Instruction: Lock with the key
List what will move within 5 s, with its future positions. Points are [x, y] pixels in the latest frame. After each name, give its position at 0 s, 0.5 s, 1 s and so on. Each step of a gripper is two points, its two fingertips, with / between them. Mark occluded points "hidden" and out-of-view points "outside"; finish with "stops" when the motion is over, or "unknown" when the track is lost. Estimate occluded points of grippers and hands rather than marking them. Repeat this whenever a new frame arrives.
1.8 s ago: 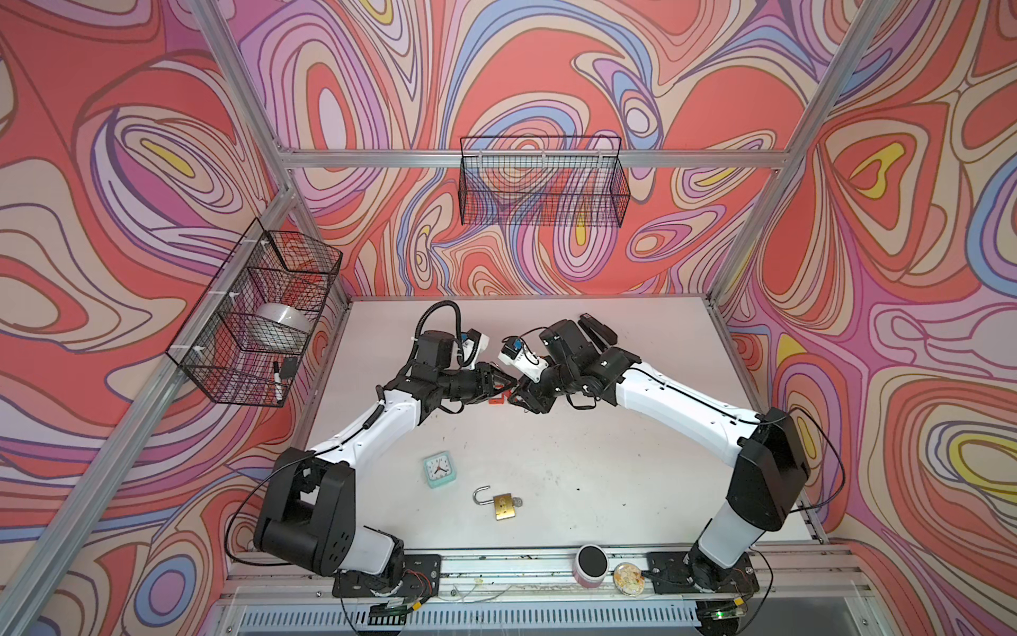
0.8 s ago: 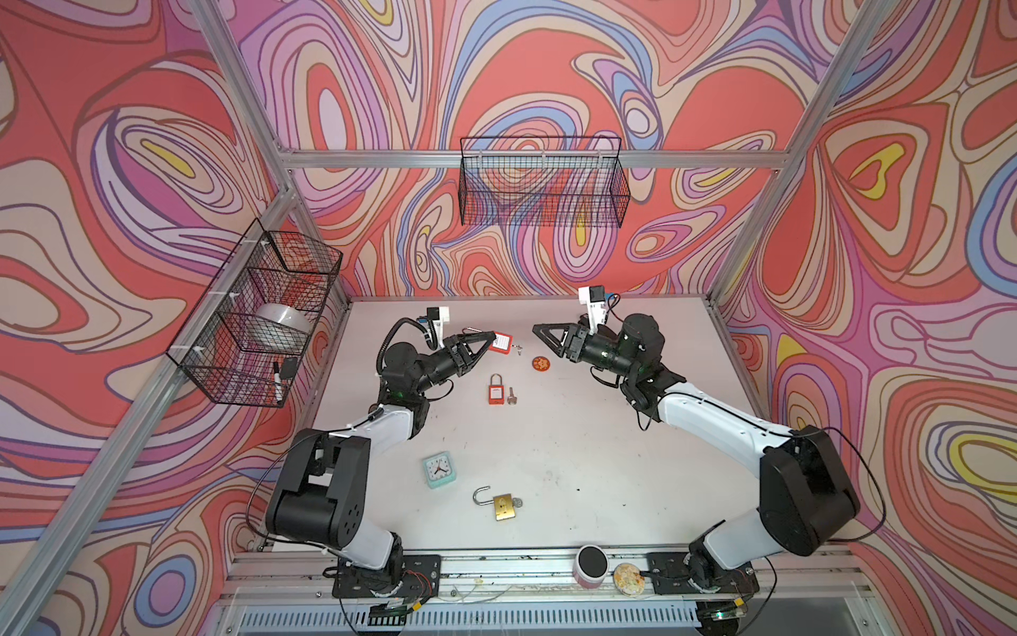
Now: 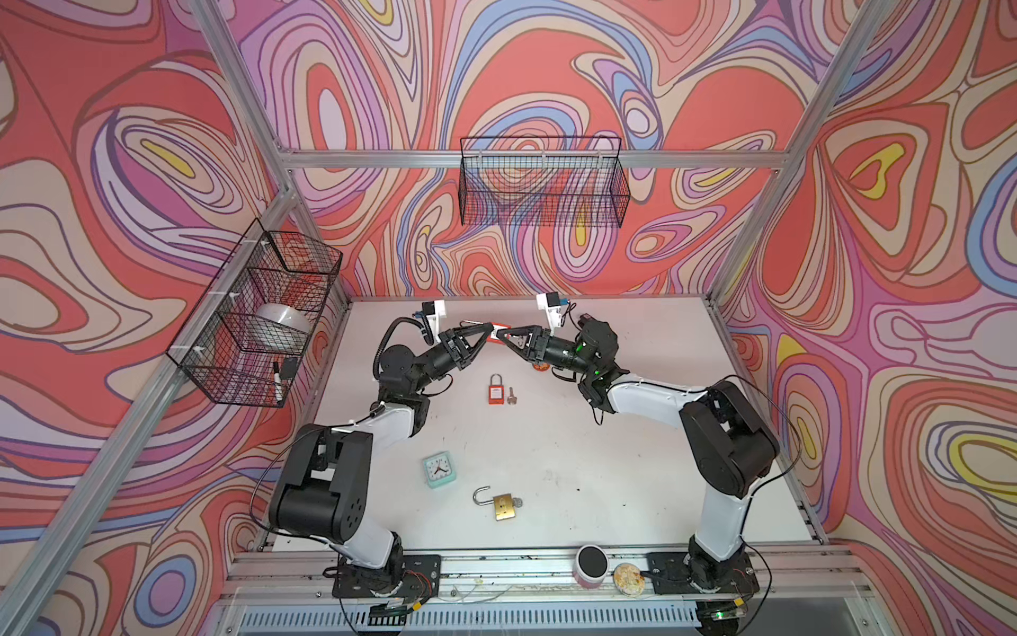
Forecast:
robot's left gripper: [492, 329]/[492, 326] [491, 329]/[491, 324] [473, 338]/[474, 332] [470, 336]/[471, 331] [471, 333]/[471, 333] [472, 333]/[472, 333] [475, 337]/[475, 334] [489, 344]/[489, 341] stops

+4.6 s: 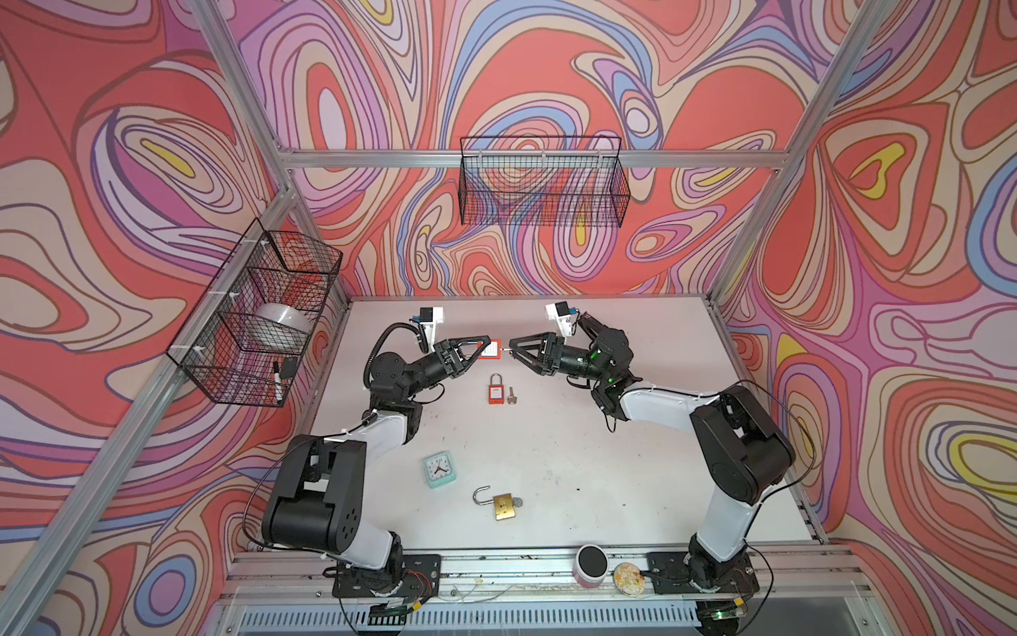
red padlock: [485, 348] [483, 347] [483, 347] [483, 345] [483, 345] [483, 345] [484, 345] [485, 345] [488, 348] [497, 365] [507, 381]
small key with ring: [507, 348] [505, 348] [507, 347] [507, 345] [506, 344] [506, 343] [508, 344] [519, 346] [536, 348] [553, 354] [566, 363]
robot's left gripper: [489, 341]/[489, 340] [488, 341]/[488, 339] [488, 340]/[488, 338] [488, 339]/[488, 337] [488, 337]/[488, 336] [488, 337]/[488, 336] [489, 338]/[489, 336] [495, 343]/[495, 341] [490, 339]/[490, 337] [508, 358]/[511, 357] [514, 385]/[519, 386]
robot's right gripper: [511, 342]/[511, 350] [503, 354]/[516, 356] [516, 374]/[534, 372] [524, 345]/[539, 342] [512, 333]/[516, 334] [508, 340]/[509, 340] [506, 343]/[506, 343] [517, 349]/[517, 349] [543, 346]/[543, 346] [559, 355]/[559, 355] [575, 362]/[575, 362]

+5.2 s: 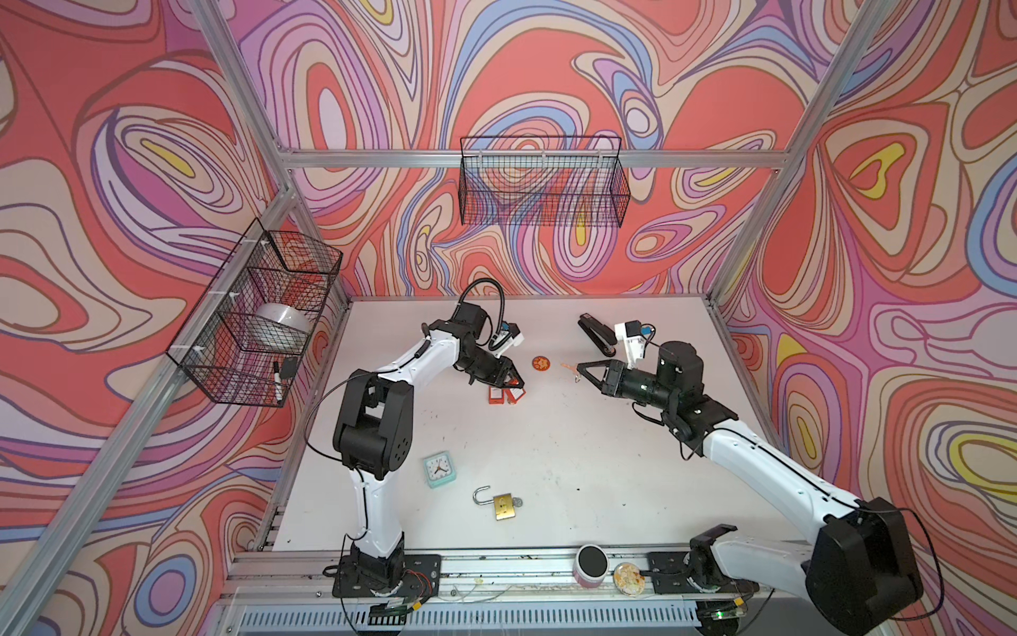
red padlock: [512, 388] [529, 391] stops
small key with ring: [572, 367] [578, 375] [578, 378] [580, 382] [580, 383] [580, 383] [580, 385] [577, 397] [564, 402] [554, 400] [552, 399]
robot's left gripper: [518, 384]/[522, 385] [536, 389]/[541, 391] [534, 391]/[539, 393] [534, 389]/[540, 392] [533, 383]/[545, 388] [534, 375]/[546, 381] [529, 367]/[545, 374] [522, 347]/[541, 354] [512, 377]/[531, 379] [505, 379]/[526, 381] [504, 382]/[525, 384]
robot's right gripper: [579, 366]/[579, 366] [586, 372]/[586, 372] [586, 377]/[586, 377] [588, 381]/[588, 381] [588, 382]/[588, 382] [588, 382]/[588, 382] [587, 380]/[587, 380] [590, 399]/[590, 399] [567, 405]/[567, 405] [558, 394]/[558, 394] [556, 395]/[556, 395]

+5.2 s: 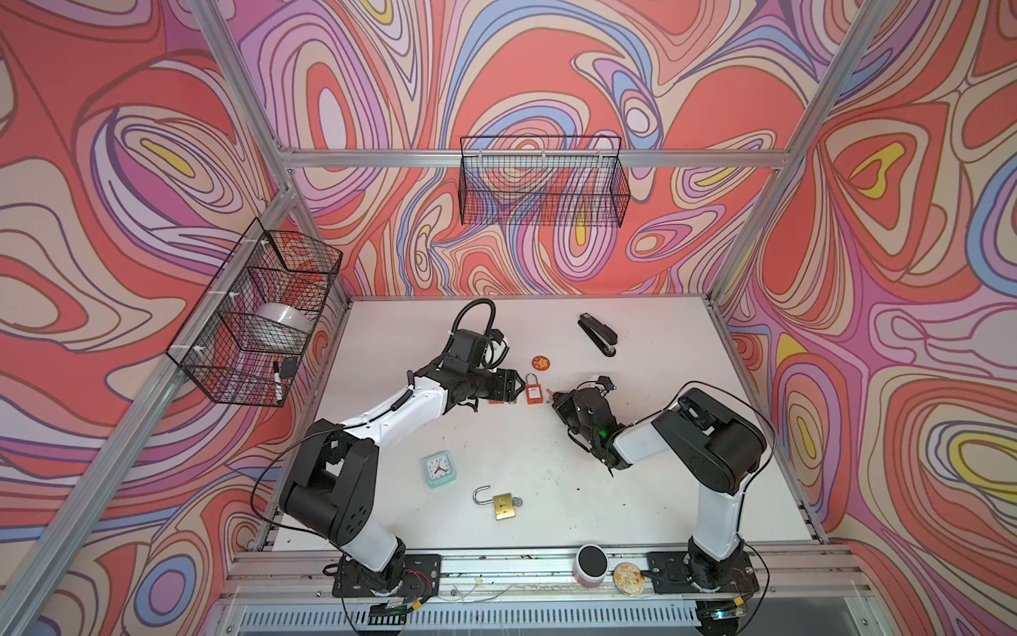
brass padlock with key: [499, 504] [499, 504] [499, 504] [499, 504] [499, 504] [499, 504] [499, 504] [499, 505] [499, 506] [508, 492] [532, 430]
robot's left gripper: [504, 384]/[524, 386] [504, 384]/[525, 386] [504, 384]/[525, 386] [503, 386]/[524, 388] [493, 384]/[513, 382] [475, 381]/[494, 376] [459, 377]/[478, 370] stops
robot's right gripper: [556, 395]/[556, 395] [554, 395]/[557, 400] [548, 391]/[552, 398] [549, 390]/[557, 403] [554, 384]/[569, 391] [523, 429]/[535, 412] [513, 499]/[514, 461] [512, 521]/[506, 486] [509, 520]/[504, 491] [509, 513]/[506, 494] [536, 433]/[542, 417]

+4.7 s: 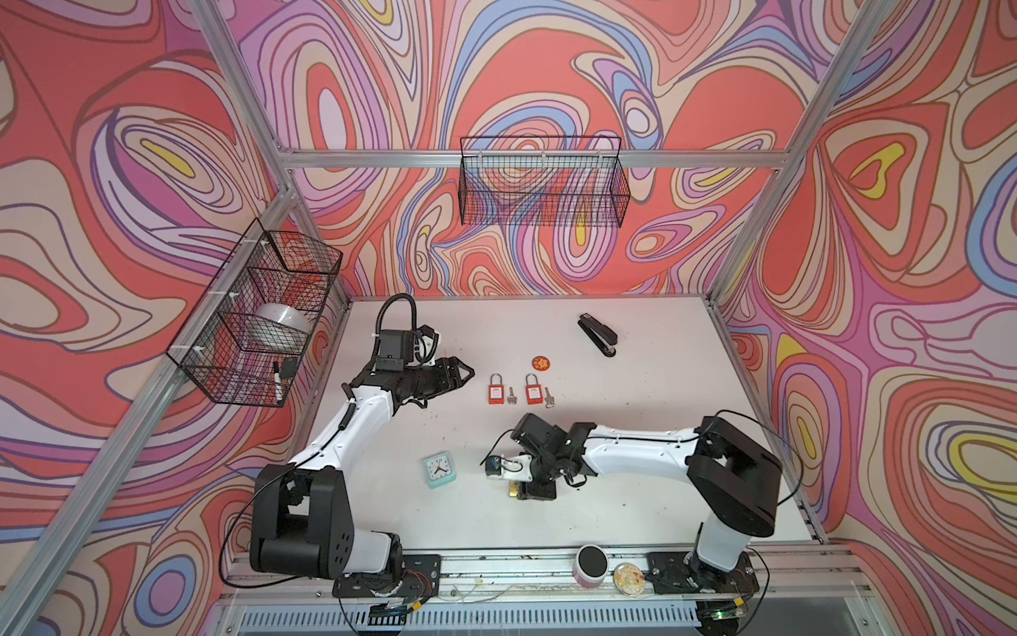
brass padlock with key: [513, 485] [536, 412] [532, 403] [527, 393] [522, 381] [512, 355] [505, 335] [504, 332] [502, 332] [505, 340] [513, 347]
robot's left gripper: [454, 380]/[473, 372] [468, 379]/[483, 373] [504, 385]/[515, 382] [513, 388]/[520, 386] [515, 386]/[518, 385] [511, 367]/[513, 366] [504, 339]/[505, 339] [504, 339]/[505, 338] [504, 339]/[505, 338] [490, 337]/[494, 335] [487, 337]/[491, 336]
robot's right gripper: [521, 495]/[520, 477] [537, 422]/[544, 406] [524, 404]/[531, 389] [518, 395]/[524, 379] [514, 395]/[525, 373] [547, 359]/[565, 347] [539, 340]/[543, 342] [517, 335]/[518, 336] [510, 335]/[510, 335] [516, 338]/[516, 338] [521, 347]/[522, 347]

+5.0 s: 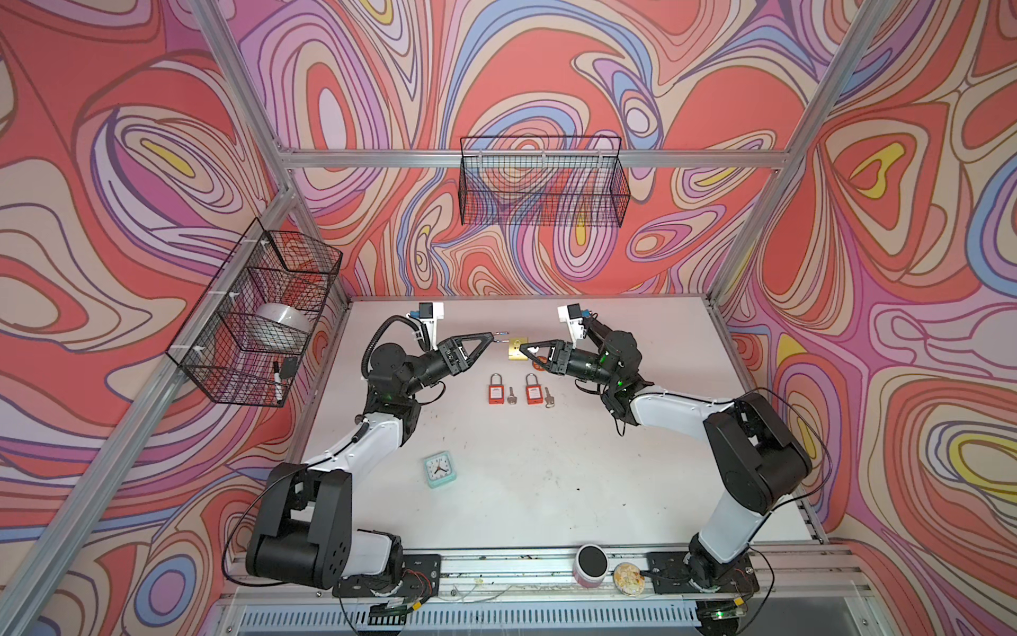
brass padlock with key: [513, 347] [513, 352] [512, 349] [512, 346] [512, 343] [513, 338] [511, 334] [507, 330] [500, 326] [500, 328] [502, 335]
robot's right gripper: [521, 347]/[522, 347] [520, 351]/[520, 351] [519, 347]/[519, 347] [519, 341]/[519, 341] [521, 339]/[521, 340] [520, 337]/[520, 337] [516, 331]/[516, 331] [514, 327]/[514, 327] [501, 320]/[502, 319] [503, 322]/[504, 321] [506, 333]/[506, 333]

